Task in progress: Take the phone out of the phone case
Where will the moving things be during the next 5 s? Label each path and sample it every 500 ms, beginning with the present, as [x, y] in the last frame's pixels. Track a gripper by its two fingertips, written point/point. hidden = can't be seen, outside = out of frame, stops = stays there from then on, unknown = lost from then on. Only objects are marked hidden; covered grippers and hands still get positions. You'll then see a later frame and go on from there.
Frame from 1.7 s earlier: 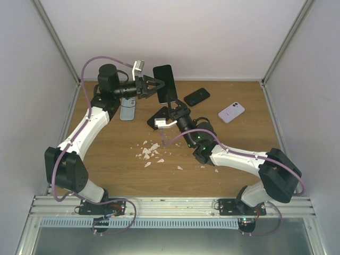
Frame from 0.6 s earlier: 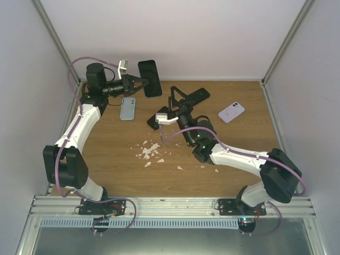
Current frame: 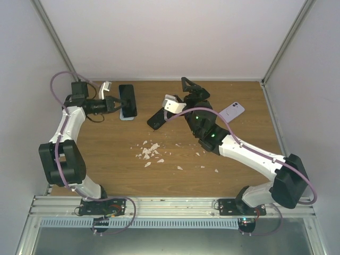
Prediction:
bare black phone: [128, 101] [127, 116] [126, 131] [125, 139] stops
robot's left gripper: [126, 104]/[126, 104] [122, 127]/[123, 127] [123, 140]/[124, 140] [122, 141]/[123, 140] [119, 142]/[122, 140] [111, 139]/[119, 135] [108, 128]/[121, 126] [134, 116]/[148, 123] [150, 116]/[162, 125] [150, 115]/[162, 124] [153, 115]/[164, 124]
robot's right gripper: [175, 95]/[184, 78] [173, 95]/[183, 77] [172, 95]/[183, 76] [172, 95]/[182, 76] [172, 96]/[182, 77] [171, 97]/[180, 78] [174, 99]/[183, 80] [187, 99]/[199, 81] [199, 104]/[211, 87] [203, 103]/[217, 86] [202, 102]/[215, 85]

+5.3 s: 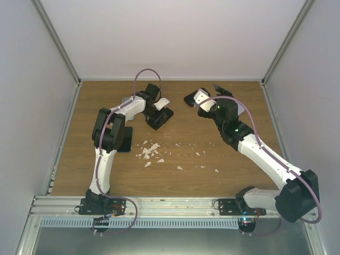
phone in black case: [160, 118] [162, 123] [164, 127] [164, 126] [164, 126] [164, 127] [163, 129] [165, 129] [170, 130] [175, 130] [176, 128]
robot's left gripper: [154, 114]/[165, 123] [158, 118]/[165, 128] [166, 120]/[168, 133] [162, 116]/[169, 131] [159, 122]/[168, 134] [160, 121]/[167, 131] [160, 123]/[165, 135] [163, 123]/[165, 137] [173, 120]/[172, 137] [177, 121]/[175, 138] [177, 119]/[175, 136]
robot's right gripper: [203, 102]/[216, 85] [208, 97]/[224, 81] [207, 101]/[224, 86] [207, 102]/[224, 88] [207, 102]/[224, 89] [206, 102]/[224, 89] [203, 103]/[220, 92] [196, 111]/[210, 102] [188, 120]/[195, 118] [188, 125]/[190, 124] [188, 127]/[189, 127]

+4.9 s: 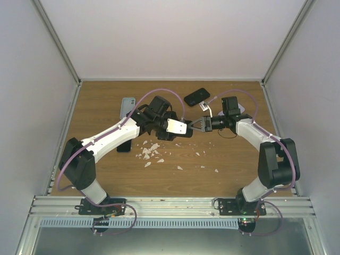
phone in black case: [175, 129] [177, 127] [180, 114] [189, 87] [180, 74] [169, 78] [161, 82] [157, 84] [155, 87] [152, 87] [144, 81]
robot's left gripper: [177, 120]/[175, 136] [177, 117]/[176, 134] [175, 105]/[177, 126] [151, 78]/[166, 94] [130, 74]/[143, 73] [130, 80]/[137, 71] [134, 84]/[138, 74] [142, 86]/[144, 79] [146, 85]/[148, 82] [146, 84]/[146, 83] [138, 77]/[139, 76]
robot's right gripper: [188, 126]/[189, 126] [189, 126]/[189, 126] [191, 115]/[192, 115] [198, 90]/[199, 89] [187, 78]/[189, 77] [175, 85]/[176, 83] [166, 96]/[167, 94] [162, 96]/[162, 94] [159, 98]/[159, 97] [158, 101]/[159, 98] [156, 109]/[161, 93]

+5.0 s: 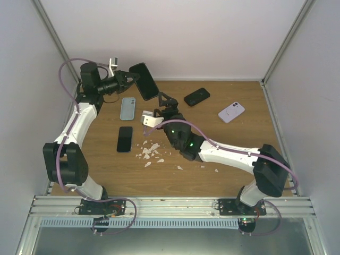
phone in black case: [144, 81] [144, 84] [154, 92] [162, 101] [170, 109] [178, 116] [182, 115] [185, 112] stops
robot's left gripper: [138, 77]/[139, 76] [139, 79]/[140, 78] [153, 87]/[153, 87] [170, 103]/[170, 104] [175, 107]/[175, 108] [176, 109]/[176, 110] [171, 107]/[172, 113] [168, 117]/[169, 123] [171, 121]/[172, 125] [171, 123]/[172, 126] [172, 124]/[172, 126]
robot's right gripper: [156, 109]/[160, 93] [163, 112]/[172, 90] [178, 114]/[186, 98] [180, 116]/[182, 107] [179, 114]/[181, 108] [179, 113]/[180, 112] [183, 112]/[183, 111] [189, 108]/[189, 107] stops

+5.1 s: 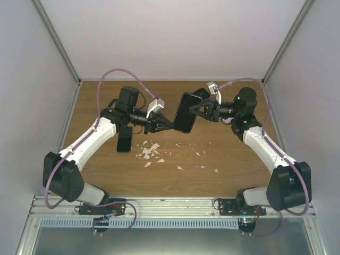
phone in black case: [187, 113] [185, 120] [185, 118] [185, 117] [185, 115] [185, 114] [184, 113] [183, 113] [180, 114] stops
robot's left gripper: [171, 124]/[171, 126] [165, 123]/[166, 127] [167, 126]/[167, 137] [170, 125]/[170, 135] [170, 124]/[171, 131] [169, 125]/[170, 131] [168, 123]/[169, 127] [167, 120]/[169, 124] [170, 116]/[171, 120] [171, 111]/[173, 113] [172, 113]/[174, 117]
robot's right gripper: [189, 109]/[189, 108] [188, 116]/[187, 115] [187, 114]/[187, 113] [187, 113]/[187, 112] [188, 111]/[187, 110] [187, 111]/[187, 110] [187, 110]/[186, 109] [184, 111]/[184, 110] stops

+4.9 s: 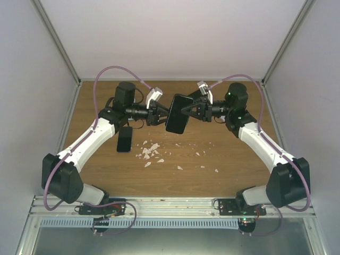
phone in black case: [179, 114] [181, 114] [181, 116] [181, 112] [170, 112] [167, 112] [164, 114] [162, 115] [161, 116] stops
robot's left gripper: [172, 113]/[174, 117] [174, 112]/[174, 116] [177, 119]/[177, 120] [177, 117]/[177, 118] [167, 116]/[167, 115] [164, 115]/[164, 114] [160, 117]/[161, 115] [159, 117]/[159, 115] [159, 118]/[159, 116] stops
robot's right gripper: [181, 111]/[181, 110] [183, 110]/[183, 109] [183, 113]/[183, 112] [183, 106]/[182, 104] [191, 94]/[190, 89] [185, 100]/[193, 86] [173, 117]/[179, 101] [169, 119]/[173, 106] [163, 121]/[166, 110] [163, 118]/[164, 112] [162, 117]/[162, 116]

